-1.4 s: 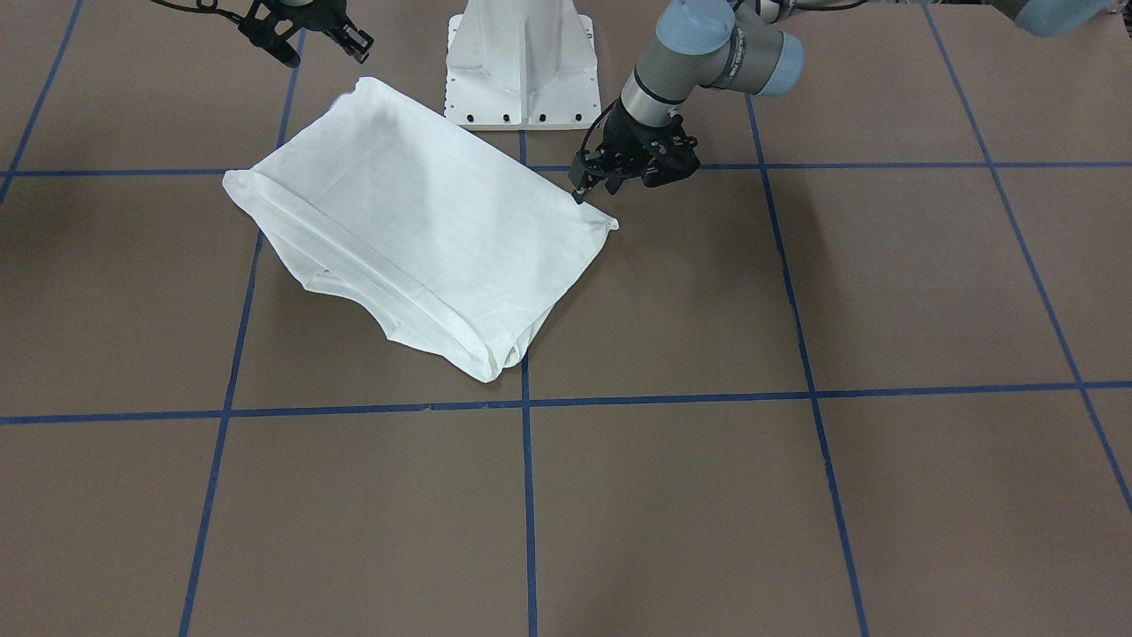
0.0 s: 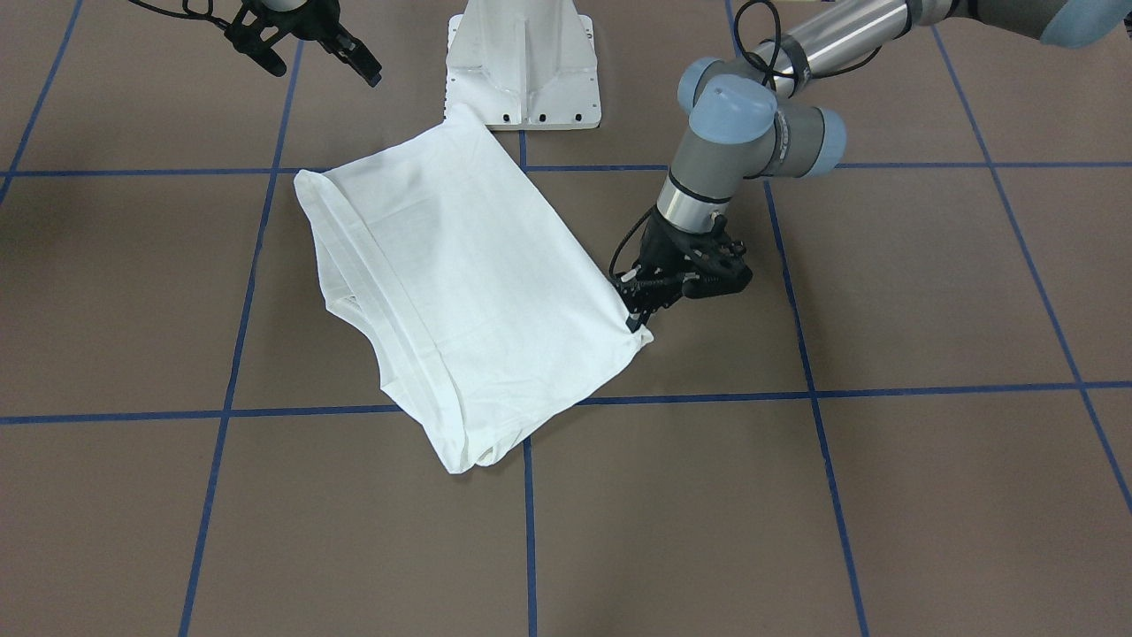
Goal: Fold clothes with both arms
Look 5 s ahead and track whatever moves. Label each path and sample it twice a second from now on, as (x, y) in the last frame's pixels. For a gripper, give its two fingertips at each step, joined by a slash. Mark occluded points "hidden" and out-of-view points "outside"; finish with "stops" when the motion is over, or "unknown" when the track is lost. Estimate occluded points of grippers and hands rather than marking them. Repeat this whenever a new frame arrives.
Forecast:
white shirt: (467, 294) (485, 325) (502, 357) (508, 366) stops
robot's left gripper: (633, 329)/(632, 329) (629, 475)/(629, 476) (629, 465)/(598, 471) (644, 382)/(611, 380) (649, 377)/(616, 375) stops
robot's right gripper: (376, 83)/(337, 52) (392, 110)/(355, 80) (413, 162)/(376, 134) (438, 177)/(384, 160) (443, 187)/(386, 181) (434, 198)/(378, 195) (422, 216)/(364, 214) (404, 238)/(344, 237) (366, 233)/(303, 230) (413, 213)/(355, 195) (443, 209)/(406, 178)

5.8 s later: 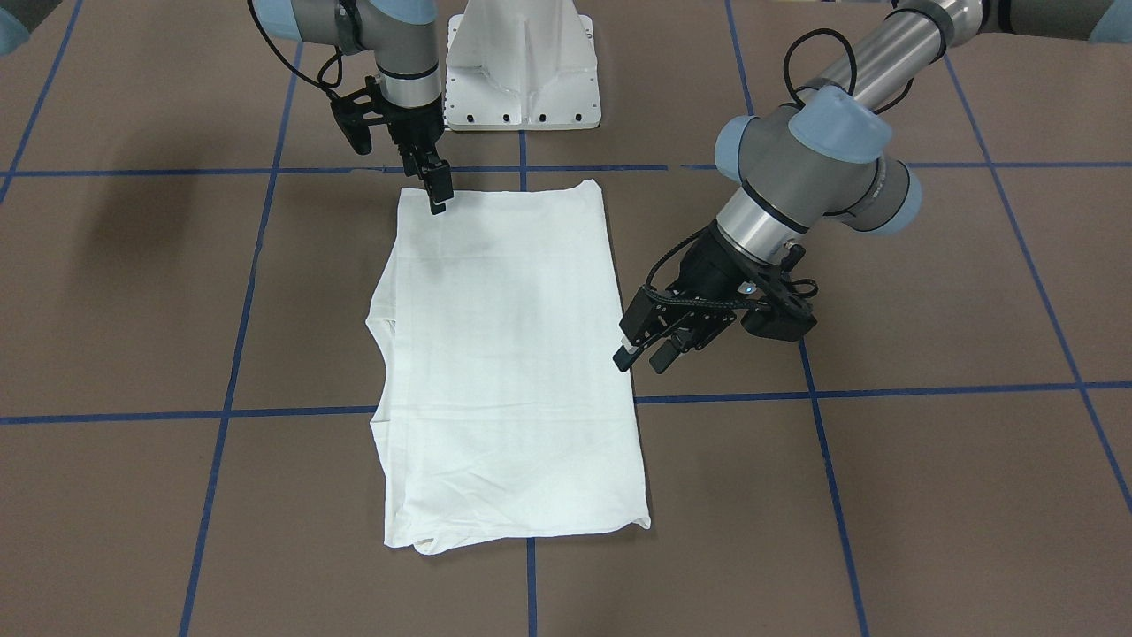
robot's left gripper: (652, 370)/(618, 367) (652, 370)/(618, 367) (651, 370)/(618, 367) (652, 370)/(618, 367) (654, 370)/(620, 367) (660, 370)/(626, 368) (649, 303)/(620, 302) (618, 203)/(589, 208) (610, 175)/(582, 181) (608, 177)/(582, 184) (596, 184)/(591, 185)
robot's right gripper: (438, 213)/(413, 178) (433, 219)/(409, 185) (428, 225)/(407, 192) (425, 223)/(411, 200) (423, 221)/(413, 205) (422, 214)/(419, 211) (422, 205)/(420, 201) stops

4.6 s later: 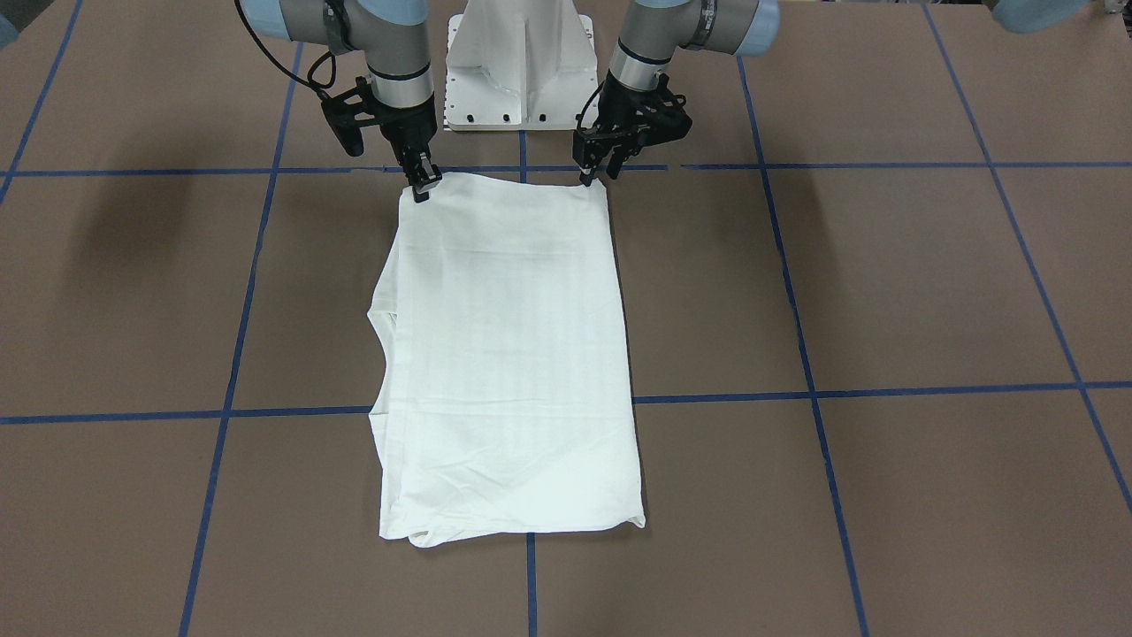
white shirt: (506, 363) (504, 358) (502, 354) (500, 344) (495, 287) (490, 242) (494, 289) (497, 320) stops
robot's left gripper: (608, 179)/(583, 185) (594, 185)/(592, 185) (580, 177)/(580, 177) (579, 157)/(579, 157) (575, 75)/(575, 75) (571, 66)/(571, 66) (575, 181)/(575, 181) (588, 292)/(588, 292) (638, 369)/(614, 374) (721, 380)/(659, 384) (911, 347)/(840, 330)
robot's right gripper: (421, 201)/(419, 197) (421, 201)/(419, 197) (421, 200)/(419, 196) (418, 182)/(416, 179) (406, 112)/(403, 109) (387, 107)/(384, 104) (388, 213)/(385, 210) (406, 317)/(402, 313) (389, 405)/(370, 389) (239, 455)/(176, 424) (10, 411)/outside

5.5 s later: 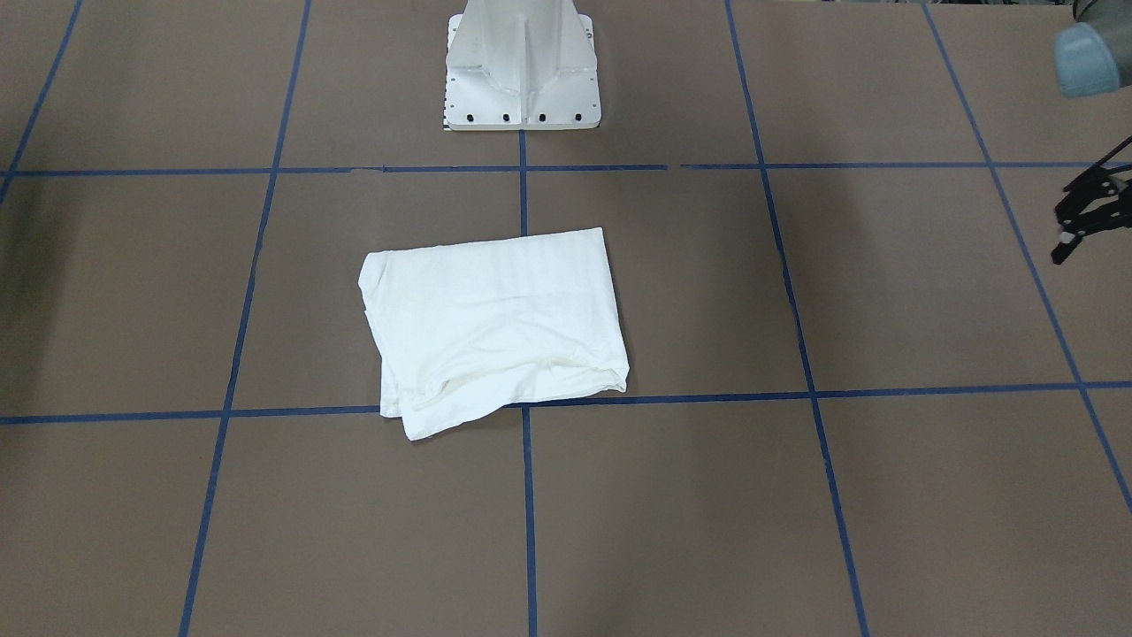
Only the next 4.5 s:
robot's left gripper: outside/(1061, 262) outside outside outside outside outside outside outside outside outside

